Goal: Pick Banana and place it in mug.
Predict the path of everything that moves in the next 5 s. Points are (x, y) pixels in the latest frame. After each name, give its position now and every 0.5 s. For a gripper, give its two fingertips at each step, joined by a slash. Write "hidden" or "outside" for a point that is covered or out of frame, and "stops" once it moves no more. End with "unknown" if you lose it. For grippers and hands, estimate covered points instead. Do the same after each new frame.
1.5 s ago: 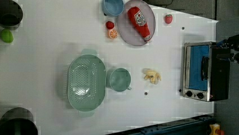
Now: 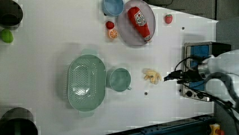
peeled toy banana: (152, 76) (152, 76) (152, 76) (152, 76) (156, 77) (182, 80) (196, 79) (173, 84) (143, 88) (128, 82) (124, 81)
black robot gripper: (164, 78)/(165, 80) (157, 76)/(158, 78) (150, 74)/(151, 76) (148, 74)/(149, 76) (154, 75)/(155, 77) (179, 76)/(180, 78) (193, 73)/(194, 76) (169, 78)/(170, 81) (141, 82)/(142, 84) (128, 77)/(129, 79) (129, 77)/(131, 79)

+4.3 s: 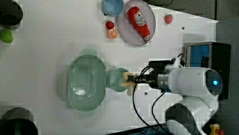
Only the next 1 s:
peeled toy banana: (129, 83) (125, 81) (122, 80)

